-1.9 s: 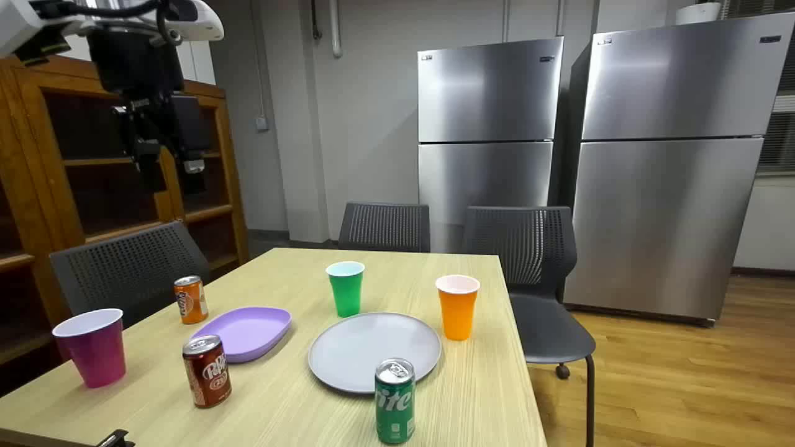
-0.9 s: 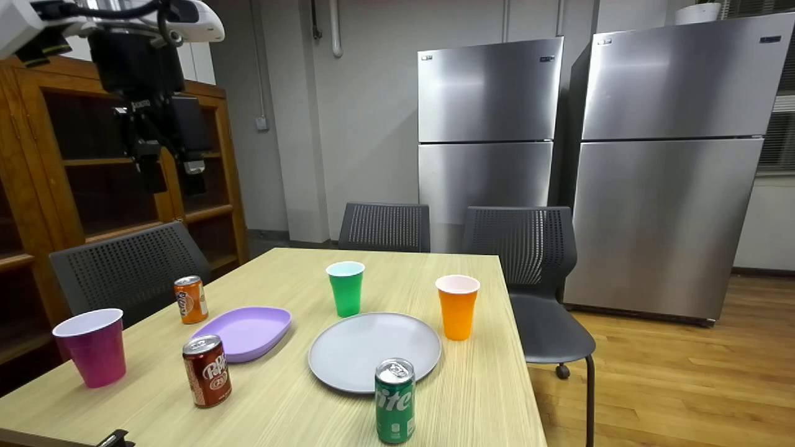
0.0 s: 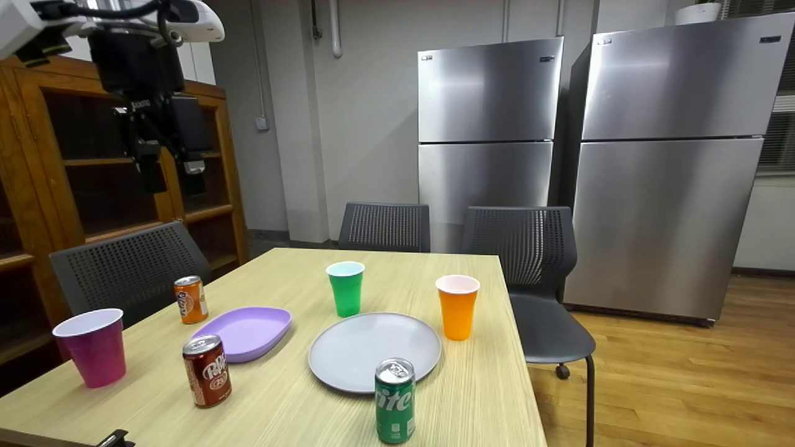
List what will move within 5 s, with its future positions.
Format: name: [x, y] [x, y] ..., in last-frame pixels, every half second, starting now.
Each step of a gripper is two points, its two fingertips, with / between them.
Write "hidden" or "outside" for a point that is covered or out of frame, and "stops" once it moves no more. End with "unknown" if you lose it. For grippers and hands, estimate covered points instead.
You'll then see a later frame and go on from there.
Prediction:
gripper: [201, 193]/[160, 192] [206, 203]/[165, 202] [220, 238]/[175, 237] [215, 267]/[167, 266] [198, 292]/[145, 293] [199, 312]/[144, 315] [201, 331]/[147, 334] [206, 342]/[154, 343] [214, 348]/[165, 347] [219, 353]/[170, 351] [219, 352]/[171, 351]

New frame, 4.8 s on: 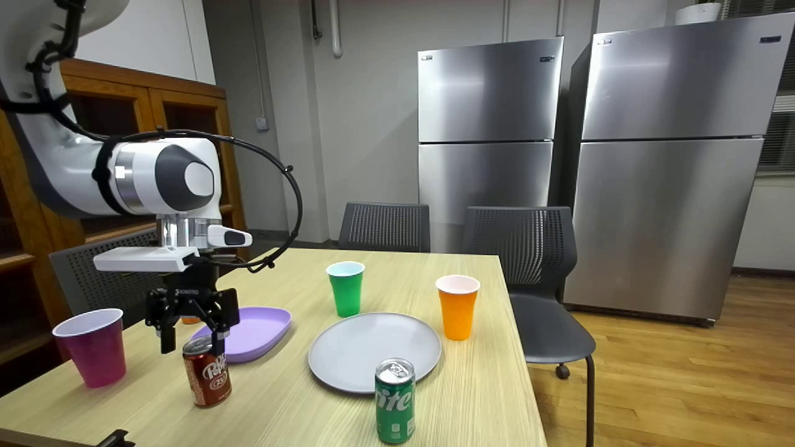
dark red Dr Pepper can: [207, 371] [207, 371] [207, 371] [207, 371] [207, 371] [207, 371] [208, 370] [215, 352] [223, 326] [231, 303] [233, 310]
gripper: [219, 352]/[171, 351] [219, 352]/[171, 351] [219, 352]/[171, 351] [219, 357]/[167, 357] [221, 357]/[168, 359] [227, 355]/[175, 356] [221, 357]/[187, 357] [226, 342]/[193, 343] [236, 315]/[204, 316] [243, 291]/[213, 292] [246, 298]/[217, 297]

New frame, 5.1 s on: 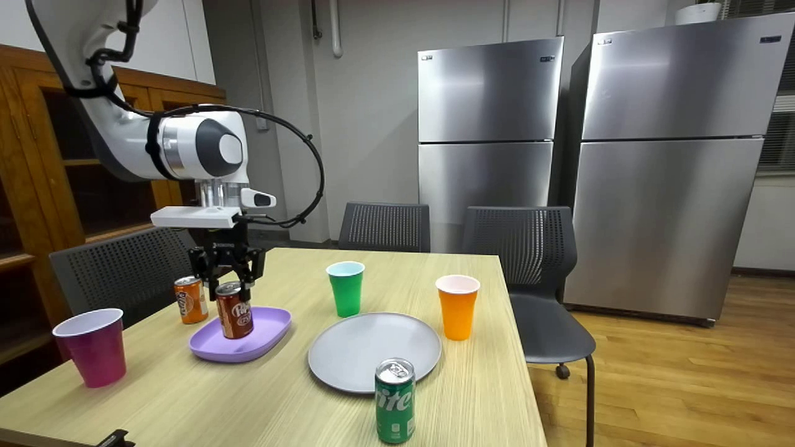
dark red Dr Pepper can: [234, 310] [234, 317] [233, 323] stops
gripper: [246, 300]/[217, 299] [246, 309]/[218, 309] [245, 313]/[217, 312] [252, 312]/[210, 312] [255, 301]/[214, 300] [257, 275]/[215, 275] [255, 266]/[212, 266] [255, 267]/[212, 267] [257, 258]/[215, 259] [256, 237]/[218, 237] [238, 226]/[201, 226]

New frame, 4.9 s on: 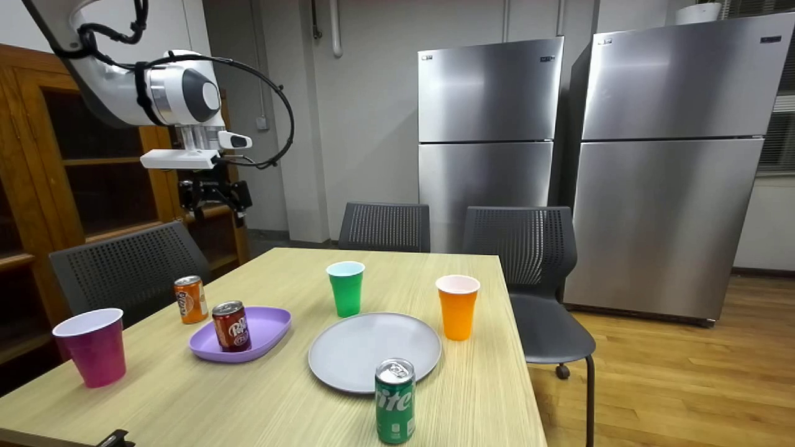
gripper: [241, 226]/[204, 226] [217, 233]/[180, 233] [204, 247]/[169, 247] [204, 263]/[170, 262] [204, 263]/[170, 262] [204, 263]/[170, 262] [204, 265]/[170, 264] [205, 273]/[171, 271] [205, 281]/[172, 280] [202, 284]/[174, 283] [196, 285]/[173, 284]

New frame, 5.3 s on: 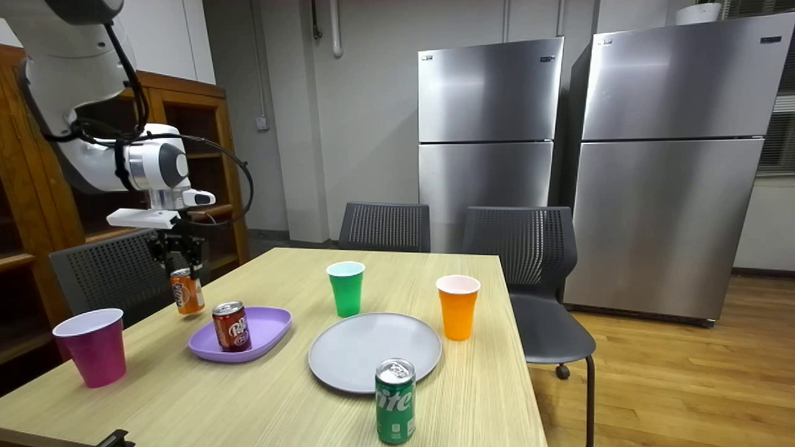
orange soda can: [188, 292] [193, 274] [207, 272] [222, 276] [225, 278] [225, 285] [225, 289] [227, 292] [227, 294] [228, 296] [232, 304]
gripper: [197, 277]/[174, 276] [201, 255]/[179, 255] [214, 257]/[191, 257] [235, 262]/[213, 262] [235, 262]/[211, 262] [234, 270]/[211, 270] [236, 277]/[213, 277] [236, 277]/[212, 277] [230, 279]/[205, 279] [239, 281]/[214, 281] [243, 289]/[218, 289]

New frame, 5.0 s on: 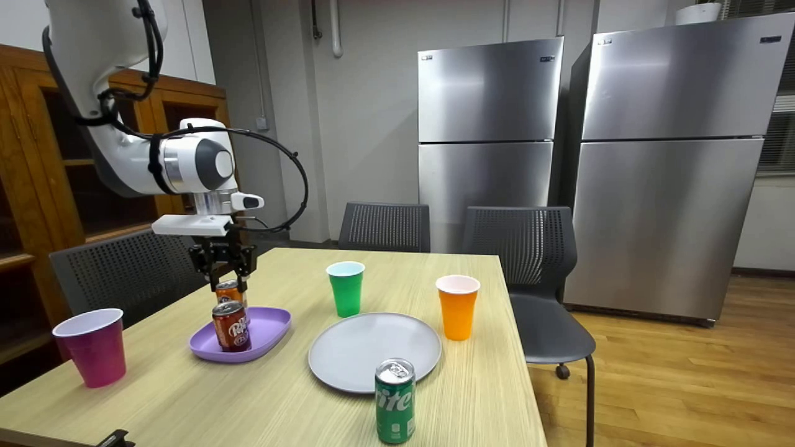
gripper: [243, 289]/[218, 289] [248, 288]/[215, 288] [247, 268]/[209, 268] [221, 239]/[179, 239] [198, 239]/[153, 238] [199, 239]/[154, 239] [191, 241]/[145, 241] [177, 253]/[128, 254] [168, 267]/[117, 269] [155, 286]/[101, 290] [150, 299]/[96, 302]

